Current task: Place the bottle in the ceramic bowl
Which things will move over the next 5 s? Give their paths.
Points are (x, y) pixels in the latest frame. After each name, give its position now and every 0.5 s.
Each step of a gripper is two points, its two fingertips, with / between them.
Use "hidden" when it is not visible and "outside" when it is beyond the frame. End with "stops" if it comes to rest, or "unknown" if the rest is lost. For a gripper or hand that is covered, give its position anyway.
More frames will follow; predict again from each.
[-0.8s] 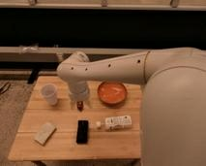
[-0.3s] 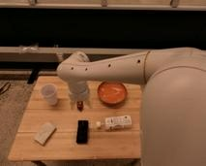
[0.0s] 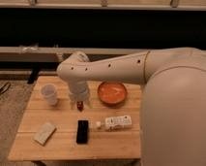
robot's right gripper: (72, 109)/(92, 107) (72, 109)/(92, 107) (74, 110)/(94, 107) (89, 121)/(108, 116) (104, 126)/(120, 119) (107, 122)/(122, 114) (107, 126)/(119, 114) (107, 127)/(118, 115) (106, 129)/(117, 115) (107, 130)/(115, 115) (109, 125)/(117, 111)

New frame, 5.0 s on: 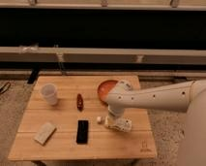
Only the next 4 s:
clear plastic bottle with white label: (116, 123) (116, 123) (116, 123) (116, 125) (123, 120) (128, 106) (124, 92) (114, 85) (113, 86)
robot's right gripper: (109, 125)/(117, 111) (107, 125)/(114, 110) (105, 129)/(111, 113) (104, 126)/(107, 118) (112, 117)/(112, 116) (117, 102)/(118, 101) (113, 90)/(114, 89) (103, 86)/(106, 79) (99, 91)/(107, 76)

